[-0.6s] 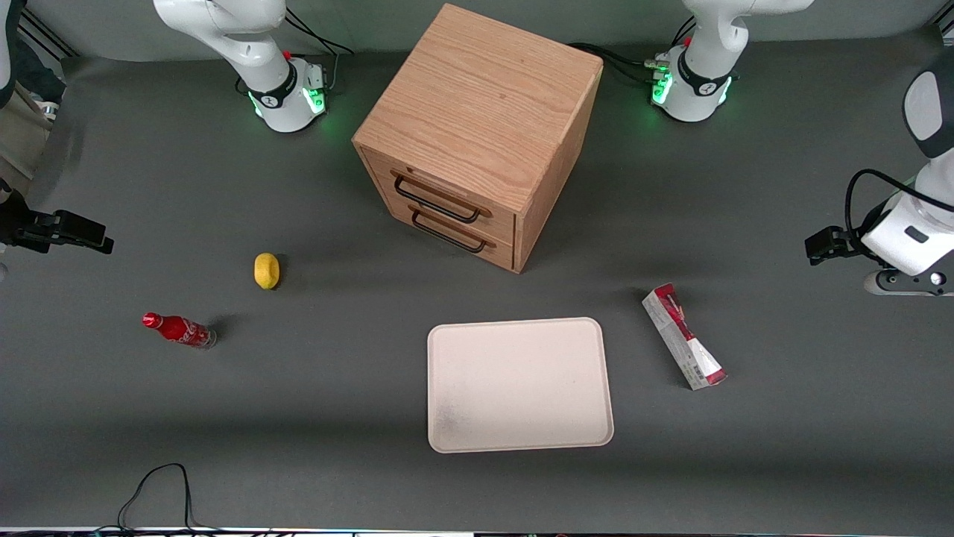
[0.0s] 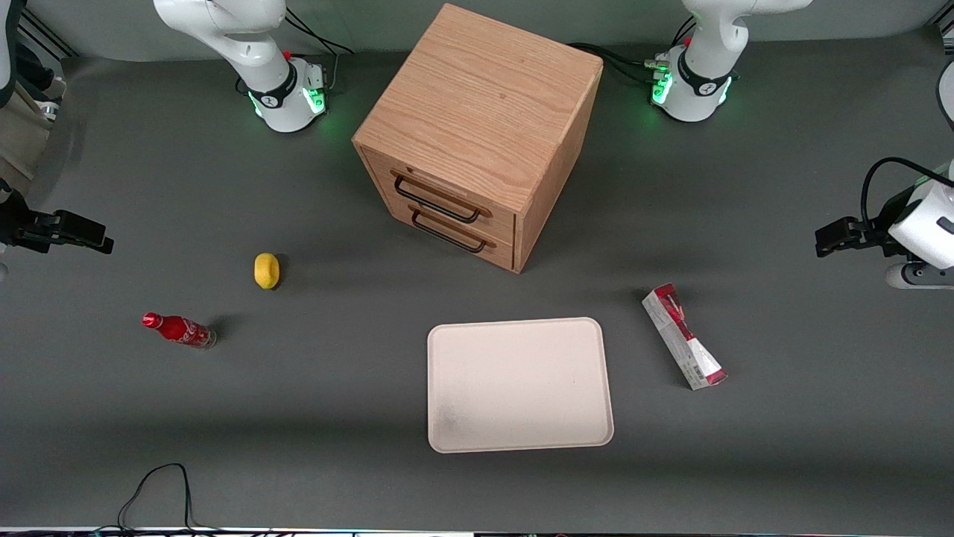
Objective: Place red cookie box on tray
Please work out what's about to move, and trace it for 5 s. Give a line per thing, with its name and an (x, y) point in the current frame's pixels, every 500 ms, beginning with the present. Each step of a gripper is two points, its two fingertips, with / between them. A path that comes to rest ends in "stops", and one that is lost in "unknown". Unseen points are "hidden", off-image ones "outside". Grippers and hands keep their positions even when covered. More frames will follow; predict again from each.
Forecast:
gripper: (819, 252)/(881, 252) (818, 232)/(882, 233) (815, 228)/(878, 229) (815, 229)/(879, 228) (732, 279)/(788, 260) (711, 299)/(763, 275) (692, 338)/(734, 316) (672, 352)/(709, 331) (672, 351)/(706, 331) (681, 343)/(688, 339) (685, 334)/(686, 334)

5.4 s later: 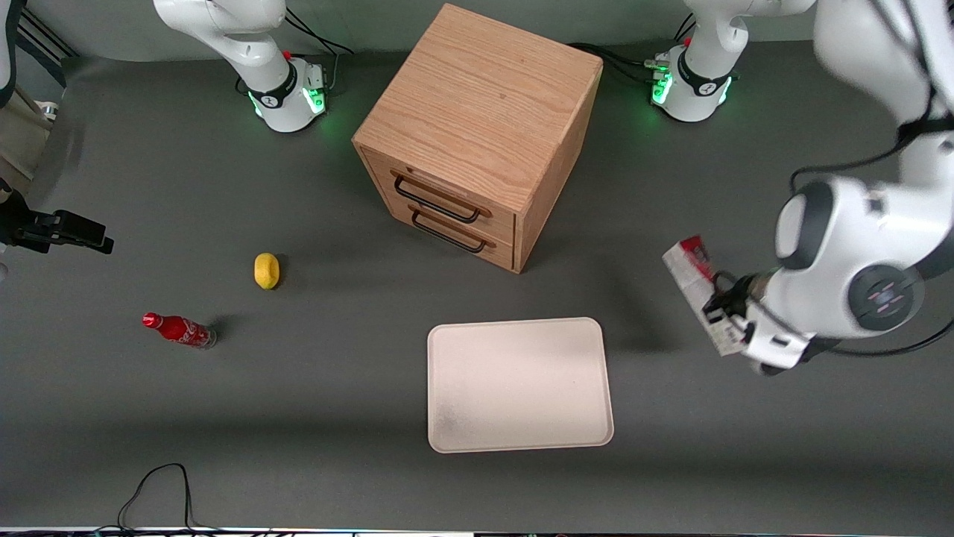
red and white cookie box: (708, 295) (770, 211) (667, 244) (610, 296) (593, 346) (591, 363) stops
gripper: (714, 300)/(716, 299) (776, 215)/(777, 214) (698, 244)/(699, 243) (595, 298)/(596, 298) (592, 354)/(594, 354) (588, 368)/(589, 368) (583, 371)/(594, 369) (568, 373)/(610, 368) (607, 355)/(655, 350) (736, 300)/(795, 296) (803, 224)/(864, 216)

